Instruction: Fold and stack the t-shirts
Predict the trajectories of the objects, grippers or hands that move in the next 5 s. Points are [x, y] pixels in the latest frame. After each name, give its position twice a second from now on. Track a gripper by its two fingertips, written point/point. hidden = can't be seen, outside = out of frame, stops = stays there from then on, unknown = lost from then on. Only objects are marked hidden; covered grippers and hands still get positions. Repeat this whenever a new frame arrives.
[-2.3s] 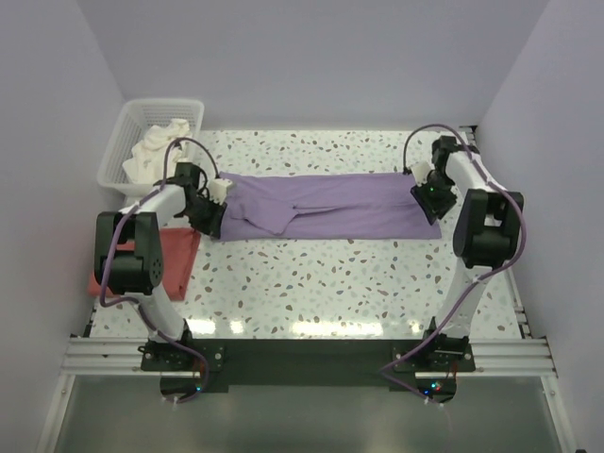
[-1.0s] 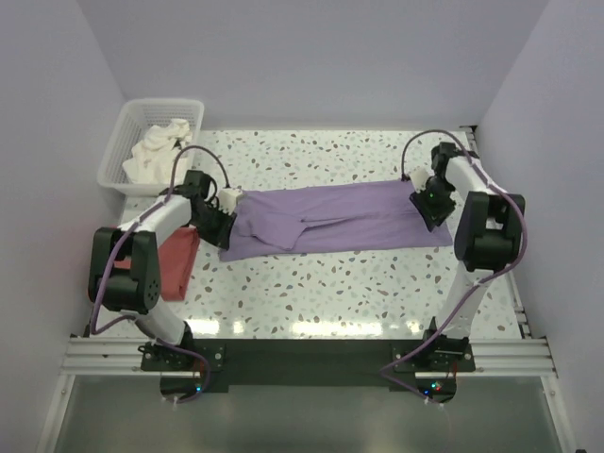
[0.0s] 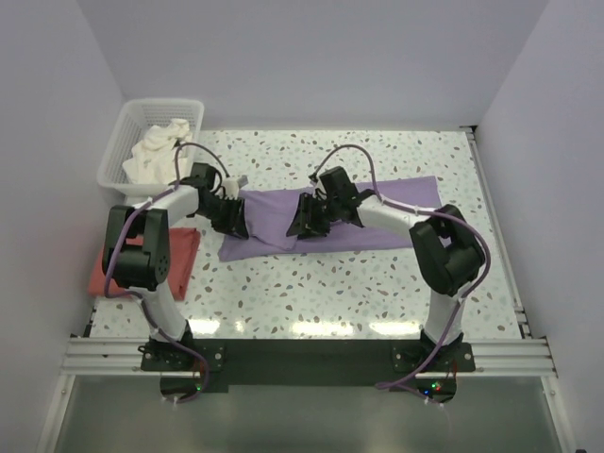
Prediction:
robot's left gripper: [242, 236]/[248, 236] [242, 236]/[248, 236] [238, 228]/[246, 228] [239, 231]/[247, 231] [239, 232]/[245, 231] [243, 214]/[243, 214] [246, 203]/[246, 203] [247, 199]/[247, 199] [239, 203]/[239, 203] [237, 212]/[237, 212] [234, 213]/[238, 213]
robot's right gripper: [288, 234]/[298, 237] [289, 244]/[296, 248] [286, 243]/[289, 245] [288, 244]/[288, 244] [289, 243]/[289, 243] [289, 227]/[289, 227] [293, 218]/[293, 219] [292, 213]/[293, 213] [295, 218]/[296, 218] [295, 225]/[295, 225] [301, 230]/[305, 232]

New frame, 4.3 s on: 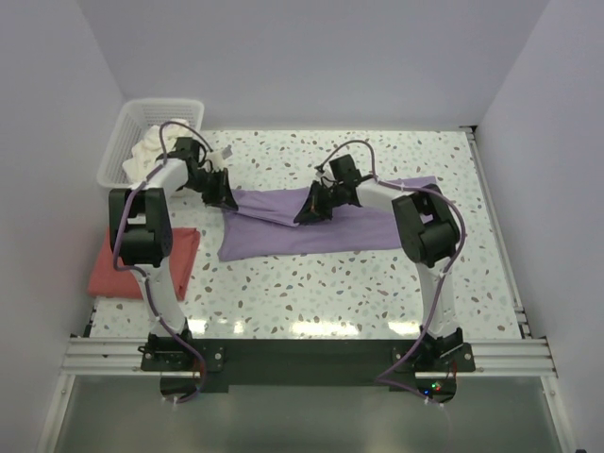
purple t-shirt: [333, 219] [333, 219] [333, 219] [333, 219] [329, 213] [329, 213] [330, 213] [334, 217] [320, 234] [319, 242] [323, 235]
robot's left gripper: [237, 208]/[237, 208] [234, 215]/[238, 215] [241, 200]/[243, 200] [252, 205]/[253, 205] [248, 175]/[250, 175] [247, 187]/[250, 188] [242, 218]/[243, 218] [249, 164]/[251, 165] [249, 142]/[254, 144] [265, 186]/[269, 188] [289, 174]/[292, 176]
robot's right gripper: [296, 222]/[296, 222] [294, 231]/[302, 235] [297, 215]/[299, 216] [297, 229]/[299, 230] [304, 207]/[309, 208] [378, 196]/[382, 194] [395, 214]/[398, 211] [371, 258]/[374, 254] [361, 264]/[364, 260] [373, 291]/[374, 288] [333, 304]/[334, 299]

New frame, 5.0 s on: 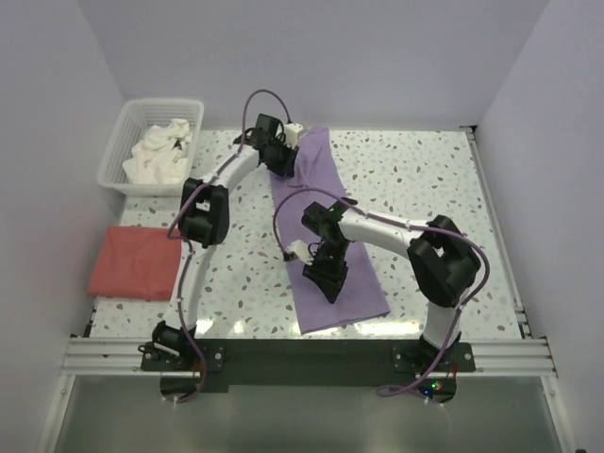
purple t-shirt: [324, 234] [323, 233] [318, 234] [312, 236] [312, 236] [312, 236] [312, 236] [310, 235] [308, 218] [306, 205] [305, 197]
robot's left gripper: [290, 173]/[294, 175] [286, 148]/[293, 152] [275, 177]/[283, 181] [255, 187]/[264, 195] [268, 297]/[264, 318] [284, 322]/[275, 339] [287, 324]/[282, 334] [281, 324]/[281, 324] [276, 272]/[276, 272] [279, 218]/[279, 218] [278, 191]/[278, 191]
robot's right gripper: [331, 302]/[332, 297] [346, 277]/[347, 274] [339, 304]/[339, 302] [324, 280]/[328, 260] [370, 324]/[362, 299] [374, 336]/[360, 318] [364, 337]/[358, 329] [354, 324]/[354, 323] [349, 278]/[349, 278] [344, 229]/[344, 229] [337, 203]/[337, 203]

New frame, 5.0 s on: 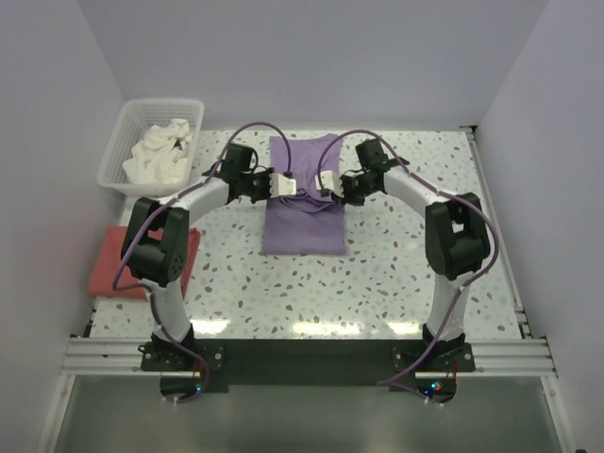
purple t-shirt: [305, 196] [305, 196] [305, 196] [305, 196] [305, 193] [305, 185] [308, 220] [309, 238] [308, 231] [306, 237] [302, 279]
robot's left gripper: [278, 191]/[278, 191] [272, 179]/[273, 188] [256, 192]/[260, 203] [270, 238]/[271, 254] [269, 247]/[269, 247] [267, 203]/[267, 203] [261, 246]/[261, 247] [264, 242]/[264, 242] [273, 200]/[273, 201] [277, 208]/[277, 209] [266, 258]/[265, 262]
robot's right gripper: [337, 203]/[337, 203] [336, 196]/[336, 191] [342, 201]/[343, 193] [339, 261]/[338, 251] [338, 250]/[338, 249] [339, 209]/[339, 209] [351, 253]/[351, 253] [356, 252]/[356, 251] [352, 216]/[352, 216] [348, 216]/[348, 215] [348, 263]/[348, 259]

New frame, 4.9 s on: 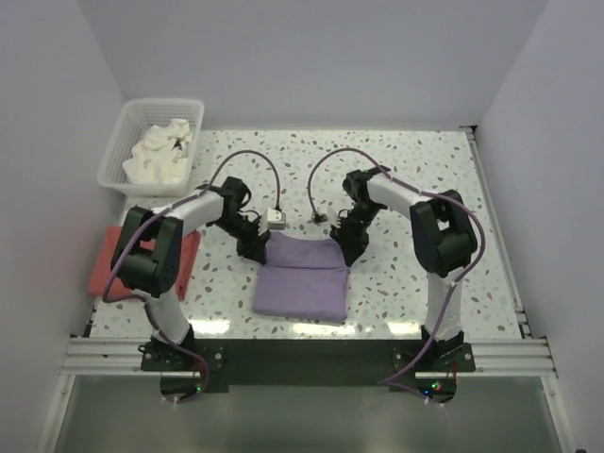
robot's left gripper: [267, 259]/[267, 261] [288, 239]/[287, 252] [304, 252]/[303, 263] [304, 264]/[304, 265] [307, 260]/[306, 261] [307, 239]/[306, 240] [303, 246]/[303, 247] [305, 246]/[305, 247] [308, 236]/[308, 236] [306, 224]/[305, 238] [295, 220]/[296, 237]
robot's right gripper: [348, 264]/[348, 261] [332, 225]/[333, 224] [315, 232]/[316, 232] [307, 242]/[308, 242] [304, 256]/[305, 256] [306, 258]/[306, 258] [305, 246]/[306, 246] [311, 249]/[312, 248] [312, 254]/[313, 254] [313, 251]/[314, 250] [316, 230]/[318, 228]

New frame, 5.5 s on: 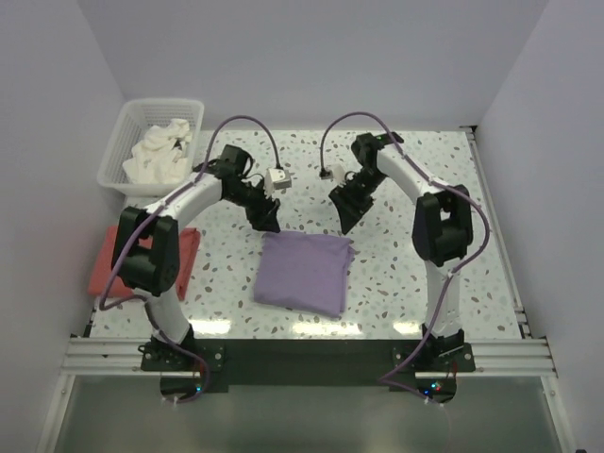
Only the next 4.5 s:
purple t-shirt: [304, 273] [304, 273] [304, 273] [305, 273] [305, 273] [307, 270] [314, 260] [316, 240] stops
robot's left gripper: [277, 216]/[280, 230] [270, 227]/[274, 240] [270, 230]/[272, 237] [283, 233]/[283, 233] [283, 234]/[284, 234] [279, 235]/[279, 235] [277, 221]/[277, 221] [277, 207]/[277, 207] [269, 197]/[278, 203] [296, 257]/[300, 257]
robot's right gripper: [343, 233]/[350, 226] [342, 244]/[349, 238] [342, 248]/[349, 242] [345, 243]/[347, 242] [346, 240]/[346, 240] [351, 234]/[351, 234] [361, 236]/[361, 236] [359, 211]/[360, 211] [348, 206]/[361, 199] [324, 266]/[333, 269]

